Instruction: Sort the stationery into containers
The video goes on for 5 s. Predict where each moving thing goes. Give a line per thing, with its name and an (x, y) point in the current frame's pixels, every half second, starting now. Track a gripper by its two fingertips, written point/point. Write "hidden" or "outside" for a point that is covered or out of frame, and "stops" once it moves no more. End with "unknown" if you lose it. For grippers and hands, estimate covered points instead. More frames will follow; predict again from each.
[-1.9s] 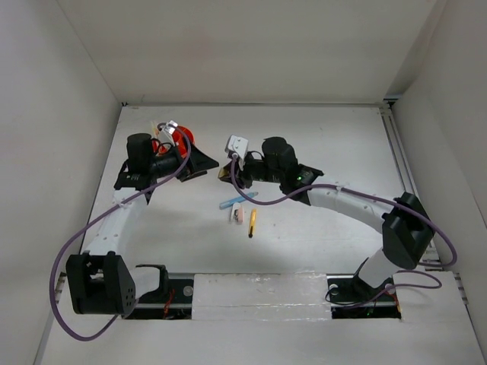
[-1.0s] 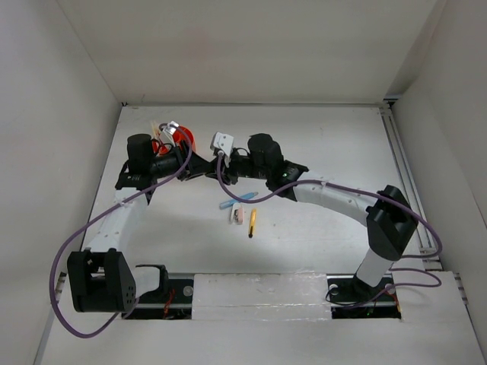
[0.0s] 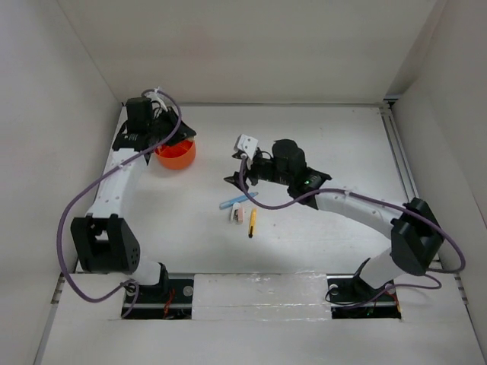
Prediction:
small tan eraser: (192, 138) (186, 130) (185, 134) (185, 135) hidden hidden hidden hidden hidden hidden hidden
robot's left gripper: (192, 134)/(194, 133) (188, 127)/(190, 127) (186, 131)/(188, 130) (185, 133)/(188, 132) (185, 135)/(191, 133) (184, 126)/(207, 119) (151, 126)/(177, 111) (149, 161)/(175, 146) (152, 157)/(177, 142) (153, 156)/(178, 141) (156, 155)/(181, 141)
robot's right gripper: (223, 178)/(231, 157) (227, 184)/(235, 162) (227, 186)/(234, 163) (226, 186)/(234, 163) (226, 186)/(234, 163) (226, 179)/(241, 155) (234, 193)/(257, 180) (236, 211)/(257, 203) (230, 213)/(251, 207) (233, 217)/(249, 212) (236, 215)/(244, 213)

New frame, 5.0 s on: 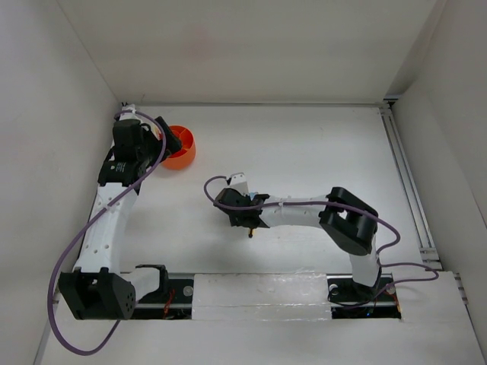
pink and white stapler: hidden (227, 187) (220, 176) (216, 170) (211, 165) (195, 152) (170, 150) (167, 151) (170, 148) (173, 147) (175, 149)
robot's left gripper: (156, 155)/(181, 141) (193, 169)/(211, 159) (201, 169)/(217, 160) (210, 165)/(214, 163) (211, 163)/(214, 161) (191, 148)/(196, 144) (159, 148)/(163, 142) (158, 152)/(159, 146) (161, 149)/(163, 143) (165, 148)/(166, 142) (167, 151)/(169, 144)
robot's right gripper: (236, 215)/(244, 213) (226, 191)/(233, 187) (215, 181)/(221, 176) (214, 173)/(220, 168) (213, 172)/(218, 167) (212, 165)/(221, 154) (232, 159)/(244, 150) (238, 164)/(250, 156) stops

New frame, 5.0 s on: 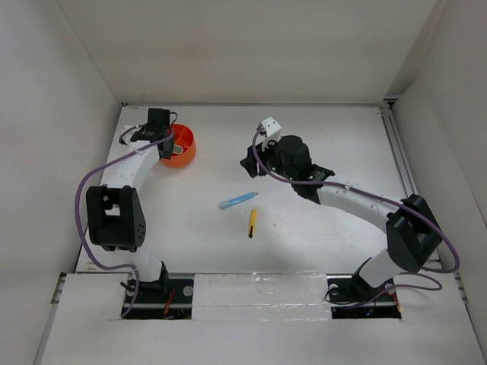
yellow utility knife: (252, 223) (252, 223) (252, 223) (252, 223) (252, 223) (253, 222) (236, 198) (222, 175) (213, 166) (183, 141) (160, 126)
robot's left gripper: (167, 151)/(169, 144) (169, 151)/(171, 142) (169, 153)/(173, 131) (162, 137)/(178, 113) (160, 161)/(185, 146) (160, 160)/(185, 147) (199, 173)/(216, 163) (210, 168)/(221, 161) (214, 164)/(215, 163) (177, 115)/(178, 115) (156, 111)/(157, 110)
robot's right gripper: (240, 162)/(252, 154) (240, 162)/(251, 155) (240, 164)/(251, 156) (239, 187)/(263, 176) (245, 219)/(266, 213) (252, 227)/(252, 227) (240, 204)/(242, 203) (220, 174)/(222, 173) (214, 173)/(216, 172) (230, 170)/(244, 161) (235, 172)/(249, 161)

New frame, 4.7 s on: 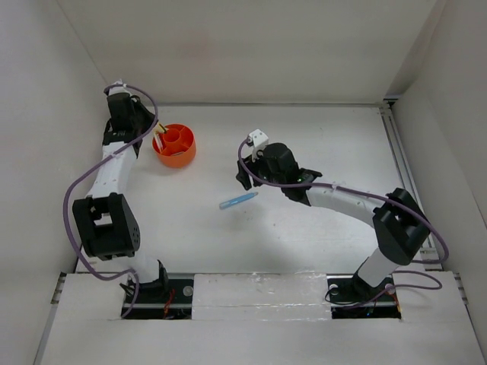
yellow utility knife: (159, 125) (162, 127) (165, 130) (171, 135) stops
blue highlighter: (238, 200) (238, 200) (238, 200) (238, 200) (238, 200) (238, 200) (240, 201) (242, 202) (244, 204) (238, 155) (220, 121)
robot's left gripper: (154, 117)/(155, 116) (153, 108)/(155, 108) (159, 117)/(161, 116) (159, 126)/(166, 123) (144, 112)/(168, 100) (137, 90)/(163, 77) (148, 95)/(171, 82) (150, 95)/(174, 82) (155, 94)/(177, 82) (185, 98)/(198, 88) (196, 100)/(201, 93)
robot's right gripper: (237, 176)/(251, 166) (235, 171)/(249, 161) (236, 171)/(250, 160) (236, 172)/(249, 161) (235, 173)/(258, 164) (246, 183)/(271, 188) (241, 191)/(262, 200) (237, 202)/(249, 208) (243, 205)/(246, 206) (247, 156)/(250, 155) (216, 118)/(220, 116)

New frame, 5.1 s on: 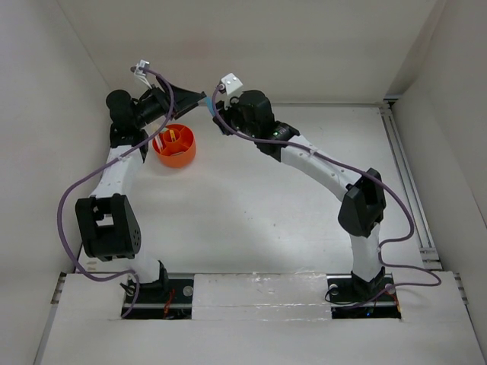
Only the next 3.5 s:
blue highlighter: (215, 115) (207, 122) (194, 121) (180, 111) (172, 121) (171, 127) (172, 131) (172, 132)
robot's left gripper: (197, 102)/(202, 94) (198, 104)/(202, 99) (199, 102)/(199, 102) (179, 86)/(180, 86) (170, 101)/(172, 101) (167, 108)/(169, 108) (152, 94)/(179, 94) (124, 79)/(156, 72)
robot's right gripper: (215, 118)/(218, 115) (205, 123)/(208, 120) (197, 125)/(201, 121) (238, 151)/(257, 140) (234, 179)/(251, 164) (231, 181)/(247, 165) (231, 181)/(246, 165) (253, 155)/(276, 136)

